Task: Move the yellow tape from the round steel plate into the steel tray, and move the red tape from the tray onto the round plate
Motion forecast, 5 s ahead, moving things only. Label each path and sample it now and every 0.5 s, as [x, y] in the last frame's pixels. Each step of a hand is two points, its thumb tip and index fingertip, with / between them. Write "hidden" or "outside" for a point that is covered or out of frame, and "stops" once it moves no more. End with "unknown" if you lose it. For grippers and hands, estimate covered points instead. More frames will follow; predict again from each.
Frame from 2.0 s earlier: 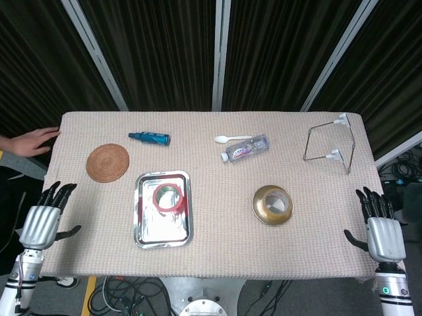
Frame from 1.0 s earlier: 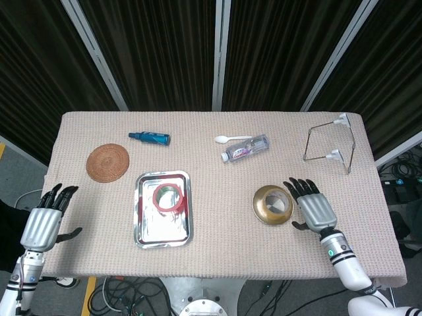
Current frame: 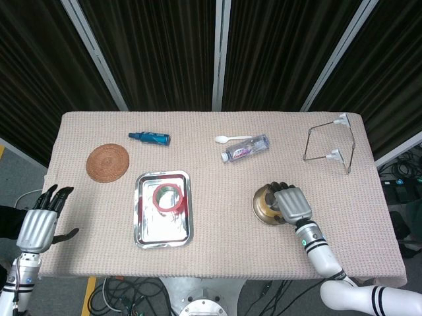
yellow tape roll: [272, 203] [244, 204] [216, 215] stops
red tape roll: [168, 198] [168, 198] [168, 198] [168, 198] [168, 198] [168, 198] [168, 198] [173, 193] [193, 178] [207, 172] [211, 169]
left robot hand: [78, 229]/[73, 188] [76, 229]/[71, 188] [74, 230]/[67, 189] [74, 230]/[68, 189] [115, 220]/[121, 179] [149, 215]/[164, 177] [159, 213]/[179, 180] [165, 208]/[184, 179] [183, 191]/[204, 164] [193, 188]/[215, 158] [187, 201]/[212, 166]
right robot hand: [275, 217]/[268, 188] [249, 220]/[233, 190] [222, 228]/[203, 201] [229, 228]/[205, 192] [285, 209]/[281, 165] [328, 202]/[338, 156] [340, 204]/[353, 158] [344, 203]/[359, 157] [349, 200]/[368, 155] stops

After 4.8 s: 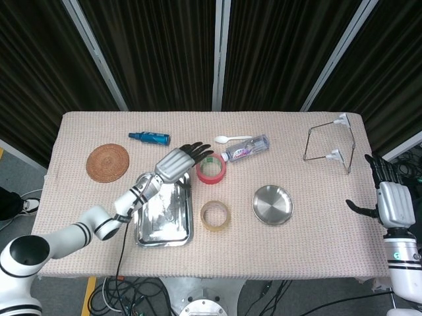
yellow tape roll: [215, 216] [215, 216] [215, 216] [215, 216] [195, 205] [172, 196] [162, 194] stops
left robot hand: [191, 188]/[214, 152] [183, 222]/[210, 187] [197, 229]/[230, 205] [202, 226]/[230, 208] [183, 215]/[207, 195] [161, 209]/[184, 182] [144, 211]/[163, 176] [107, 216]/[113, 174] [85, 226]/[81, 182] [78, 229]/[71, 185] [75, 230]/[68, 186]
right robot hand: [346, 201]/[365, 155] [350, 199]/[370, 153] [357, 199]/[381, 155] [359, 199]/[383, 156] [356, 199]/[379, 159] [349, 200]/[370, 159] [327, 198]/[337, 153] [275, 191]/[264, 149] [237, 185]/[219, 149] [223, 184]/[204, 151] [216, 184]/[196, 151]

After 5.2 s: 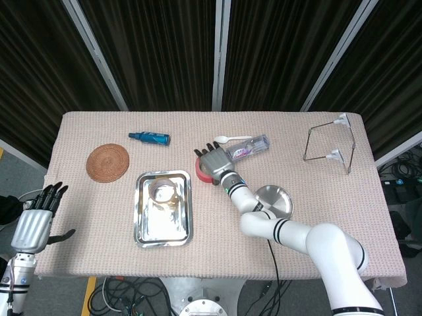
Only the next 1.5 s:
red tape roll: [210, 168] [208, 166] [276, 198] [274, 205]
left robot hand: [75, 230]/[68, 186] [80, 230]/[74, 186] [92, 230]/[90, 186] [90, 231]/[88, 187]
right robot hand: [214, 184]/[194, 150] [214, 182]/[192, 145] [280, 215]/[266, 173] [278, 222]/[264, 184]

